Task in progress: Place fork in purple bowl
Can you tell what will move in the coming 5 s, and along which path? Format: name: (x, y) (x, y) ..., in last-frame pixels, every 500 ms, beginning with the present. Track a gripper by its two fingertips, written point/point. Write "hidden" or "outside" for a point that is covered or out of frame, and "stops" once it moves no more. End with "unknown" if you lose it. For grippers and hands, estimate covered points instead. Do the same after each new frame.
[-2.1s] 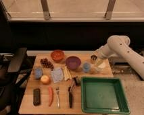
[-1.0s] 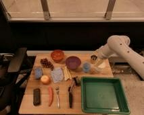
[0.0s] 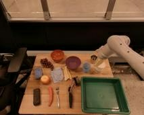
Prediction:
robot's right gripper: (94, 66)/(93, 54) (88, 66)/(85, 54) (78, 71)/(72, 60) (76, 80)/(65, 69) (75, 80)/(63, 71) (63, 82)/(49, 76) (58, 87)/(44, 83) (60, 89)/(46, 85) (60, 89)/(46, 85) (62, 91)/(49, 86) (64, 91)/(52, 85)

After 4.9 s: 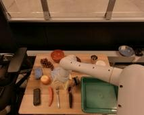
silver fork: (58, 97) (58, 97) (58, 97) (58, 97) (58, 96) (56, 90) (61, 78) (62, 70) (62, 70) (66, 65) (69, 61)
robot's right gripper: (64, 91)/(52, 85) (63, 90)/(51, 85) (60, 89)/(54, 87) (57, 88)/(57, 87) (57, 87)/(56, 87) (57, 82)/(56, 81) (63, 73)/(62, 72) (65, 65)/(65, 64) (65, 65)/(65, 65) (67, 59)/(66, 58) (70, 52)/(70, 51)

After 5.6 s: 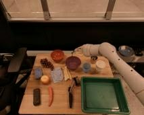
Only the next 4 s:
silver fork: (72, 56) (74, 59) (73, 61) (73, 61) (73, 61) (73, 61) (73, 61) (72, 61) (73, 62)
robot's right gripper: (75, 52)/(75, 51) (77, 55)/(77, 54) (76, 58)/(75, 54) (76, 58)/(75, 54) (76, 58)/(75, 54) (76, 58)/(75, 54) (75, 58)/(74, 55) (75, 60)/(73, 53) (76, 64)/(73, 50)

